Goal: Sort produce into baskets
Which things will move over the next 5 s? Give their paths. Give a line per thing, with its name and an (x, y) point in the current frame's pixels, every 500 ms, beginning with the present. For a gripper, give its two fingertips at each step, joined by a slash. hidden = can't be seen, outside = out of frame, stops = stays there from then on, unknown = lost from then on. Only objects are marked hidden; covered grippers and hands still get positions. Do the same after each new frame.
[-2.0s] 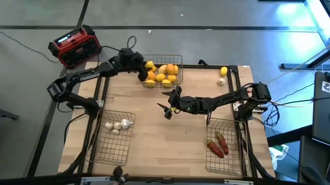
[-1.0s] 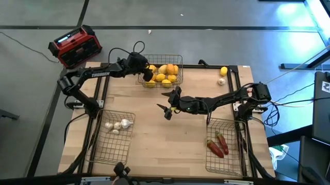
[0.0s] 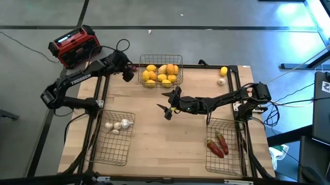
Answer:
robot's left gripper: (123, 64)/(129, 70) (126, 72)/(131, 78) (127, 71)/(131, 77) (129, 69)/(133, 76) (128, 67)/(132, 74) (126, 65)/(130, 71) (126, 65)/(129, 71) (127, 68)/(128, 70) (127, 71)/(127, 71) (125, 77)/(125, 77) (124, 75)/(127, 78)

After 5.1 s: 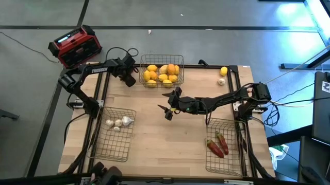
dark red pepper: hidden hidden hidden (130, 66) (133, 67) (144, 78) (148, 85) (153, 93) (155, 94) (165, 97) (188, 108)
robot's left gripper: (124, 74)/(128, 78) (124, 73)/(128, 77) (126, 73)/(128, 75) (125, 68)/(127, 70) (127, 68)/(129, 70) (143, 78)/(144, 81) (151, 90)/(151, 94) (152, 93)/(153, 97) (152, 90)/(152, 97) stops
robot's right gripper: (158, 105)/(162, 95) (158, 105)/(162, 95) (158, 105)/(162, 95) (158, 105)/(162, 95) (158, 106)/(161, 96) (156, 99)/(160, 90) (154, 94)/(157, 84) (154, 94)/(155, 88) (154, 94)/(155, 90) (163, 94)/(164, 90) (186, 101)/(187, 97)

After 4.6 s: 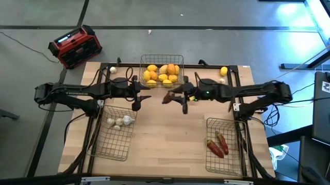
dark red pepper: (168, 98) (193, 111) (209, 122) (212, 131) (216, 140) (218, 144) stops
robot's left gripper: (150, 90)/(151, 96) (150, 89)/(151, 96) (151, 88)/(152, 94) (151, 89)/(152, 95) (151, 89)/(152, 95) (151, 89)/(152, 95) (150, 86)/(152, 93) (139, 79)/(142, 85) (126, 81)/(130, 86) (121, 78)/(125, 83) (118, 74)/(122, 78)
robot's right gripper: (166, 96)/(167, 92) (191, 103)/(192, 99) (211, 120)/(212, 118) (214, 135)/(216, 132) (217, 139)/(219, 136) (218, 140)/(224, 135) (201, 119)/(205, 113) (182, 110)/(186, 103) (178, 111)/(182, 103) stops

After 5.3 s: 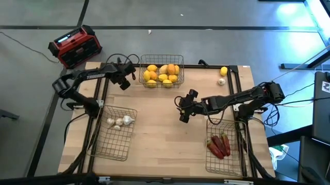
white garlic bulb: hidden hidden hidden (113, 70) hidden hidden (132, 79) hidden hidden hidden hidden
robot's left gripper: (116, 73)/(120, 78) (113, 72)/(117, 77) (114, 69)/(117, 74) (112, 68)/(114, 73) (111, 69)/(114, 74) (114, 73)/(116, 78) (116, 72)/(118, 77) (127, 75)/(130, 79) (130, 77)/(134, 80) (130, 76)/(135, 80) (129, 74)/(133, 79)

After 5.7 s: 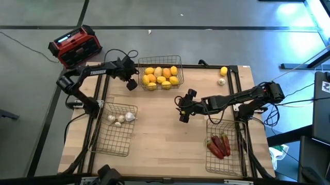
robot's left gripper: (130, 78)/(134, 83) (131, 78)/(134, 83) (132, 79)/(134, 82) (130, 77)/(133, 82) (133, 72)/(136, 77) (135, 80)/(138, 85) stops

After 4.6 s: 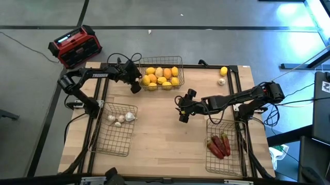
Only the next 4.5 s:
white garlic bulb: (136, 80) (135, 78) (131, 76) (127, 92) (123, 108) hidden hidden hidden hidden (113, 135)
robot's left gripper: (137, 81)/(139, 85) (134, 79)/(136, 83) (129, 75)/(132, 79) (128, 90)/(130, 94) (122, 108)/(122, 112) (117, 116)/(118, 120) (118, 123)/(118, 128) (119, 123)/(120, 128) (121, 125)/(122, 130) (120, 124)/(122, 132)

